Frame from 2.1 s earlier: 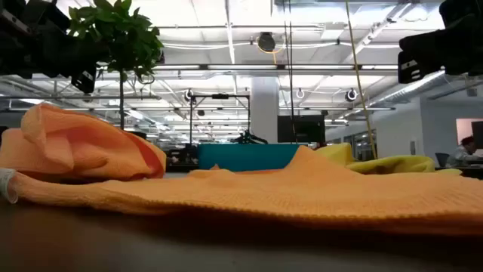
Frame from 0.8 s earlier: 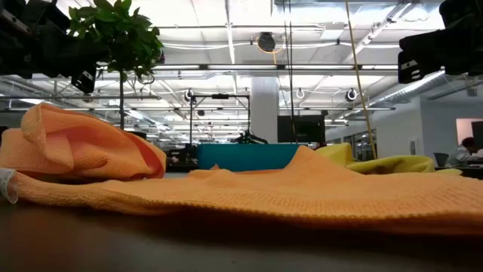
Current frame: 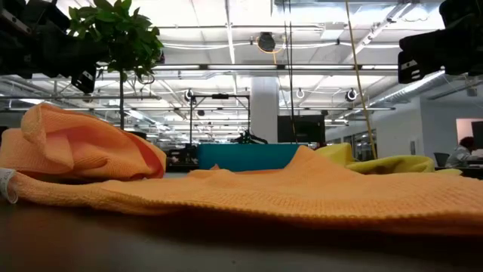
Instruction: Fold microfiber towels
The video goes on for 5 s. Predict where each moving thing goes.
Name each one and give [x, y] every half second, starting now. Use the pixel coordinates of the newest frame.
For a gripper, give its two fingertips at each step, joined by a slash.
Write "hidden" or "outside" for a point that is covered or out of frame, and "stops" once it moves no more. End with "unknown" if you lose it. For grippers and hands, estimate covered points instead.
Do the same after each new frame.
left gripper: [108, 49]/[106, 55] [108, 49]/[106, 55] [108, 49]/[106, 55] [108, 49]/[106, 55] [108, 49]/[106, 55] [108, 49]/[106, 55] [108, 49]/[106, 55] [110, 37]/[108, 44] [126, 28]/[123, 35] [161, 46]/[158, 53] [195, 63]/[193, 71]

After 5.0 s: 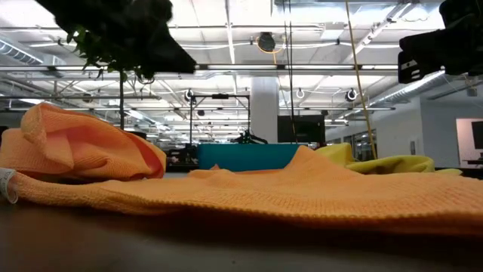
orange microfiber towel with white tag: [279, 193] [279, 193] [279, 193] [279, 193] [279, 192] [273, 183] [261, 167] [258, 167] [258, 170] stops
left gripper: [195, 63]/[193, 71] [207, 111]/[200, 116] [219, 158]/[207, 162] [222, 168]/[213, 171] [229, 156]/[225, 158] [228, 104]/[225, 106] [196, 22]/[193, 26] [187, 12]/[184, 16] [183, 20]/[180, 23] [179, 28]/[176, 31] [176, 29]/[173, 32]
right gripper: [399, 42]/[402, 48] [399, 42]/[402, 48] [399, 42]/[402, 48] [399, 42]/[402, 48] [399, 42]/[402, 48] [399, 31]/[402, 37] [400, 6]/[403, 11] [371, 33]/[374, 38] [334, 73]/[338, 79] [298, 113]/[302, 119] [283, 153]/[282, 154]

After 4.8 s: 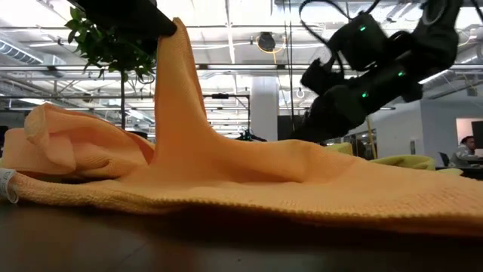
orange microfiber towel with white tag: [258, 174] [258, 173] [258, 173] [261, 148] [263, 122] [253, 100] [249, 79] [234, 83] [270, 64] [255, 87] [277, 136]
left gripper: [176, 28]/[173, 31] [175, 31]/[172, 34] [174, 35]/[171, 38] outside outside outside outside outside outside outside [175, 42]/[172, 43]
right gripper: [280, 144]/[284, 147] [288, 168]/[280, 165] [279, 163]/[277, 162] [303, 61]/[304, 61] [318, 0]/[321, 0] outside outside outside outside outside [333, 19]/[336, 21]

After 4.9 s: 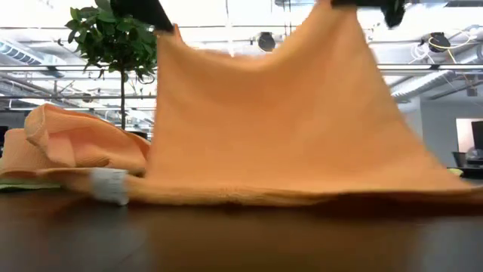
orange microfiber towel with white tag: [278, 132] [273, 153] [273, 153] [277, 150] [280, 156] [289, 166] [298, 170] [308, 173] [308, 176] [305, 178] [303, 181]
peach-orange microfiber towel: [82, 148] [82, 148] [82, 148] [82, 148] [82, 148] [82, 148] [82, 149] [82, 149] [81, 152] [80, 155] [79, 158]
left gripper: [172, 29]/[169, 31] [186, 90]/[183, 91] [181, 78]/[178, 80] [167, 87]/[164, 89] [142, 91]/[139, 94] [135, 111]/[132, 113] [131, 100]/[120, 115] [128, 80]/[107, 112] [130, 105]/[117, 128] [133, 141]/[134, 147] [138, 170]/[149, 163]
right gripper: [331, 2]/[334, 5] [339, 88]/[342, 89] [361, 85]/[364, 88] [388, 91]/[391, 94] [405, 106]/[408, 108] [433, 108]/[436, 110] [432, 118]/[435, 118] [423, 132]/[426, 127] [407, 141]/[412, 139] [390, 150]/[396, 151] [374, 158]/[382, 162]

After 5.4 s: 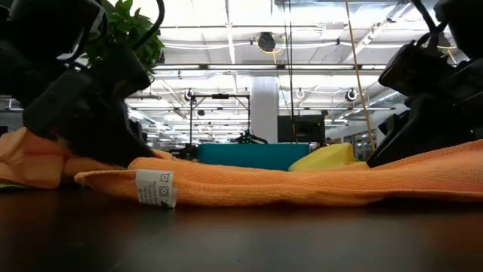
orange microfiber towel with white tag: [303, 183] [303, 183] [303, 183] [296, 184] [288, 186] [281, 187] [281, 187] [281, 187] [280, 187] [279, 187] [300, 176]
left gripper: [145, 169]/[156, 162] [171, 165]/[177, 162] [173, 165]/[181, 163] [157, 158]/[165, 153] [142, 150]/[148, 143] [127, 142]/[132, 133] [185, 82]/[178, 88] [220, 95]/[211, 98] [234, 88]/[231, 96] [246, 69]/[246, 87] [276, 49]/[276, 68]
right gripper: [367, 163]/[375, 165] [360, 168]/[367, 168] [359, 168]/[366, 168] [359, 168]/[366, 169] [360, 168]/[366, 170] [360, 168]/[366, 171] [355, 159]/[360, 161] [375, 150]/[380, 153] [393, 165]/[399, 167] [398, 167]/[402, 168] [372, 124]/[375, 127]

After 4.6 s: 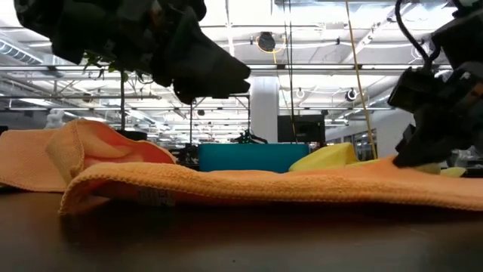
orange microfiber towel with white tag: [279, 186] [306, 173] [309, 171] [312, 170] [318, 167] [311, 159] [305, 149] [302, 143] [288, 132] [275, 110] [276, 91]
left gripper: [250, 71]/[249, 88] [282, 43]/[282, 63] [321, 73]/[312, 90] [360, 102]/[341, 116] [368, 111]/[360, 116] [355, 94]/[352, 96] [337, 77]/[334, 79] [323, 69]/[320, 71] [312, 52]/[309, 54] outside outside
right gripper: [394, 162]/[398, 165] [367, 115]/[370, 117] [365, 111]/[368, 113] [363, 107]/[366, 110] [361, 104]/[365, 107] [372, 117]/[381, 125] [389, 133]/[399, 141] [396, 139]/[401, 143] [380, 118]/[384, 121] [354, 45]/[358, 47] [338, 1]/[342, 3]

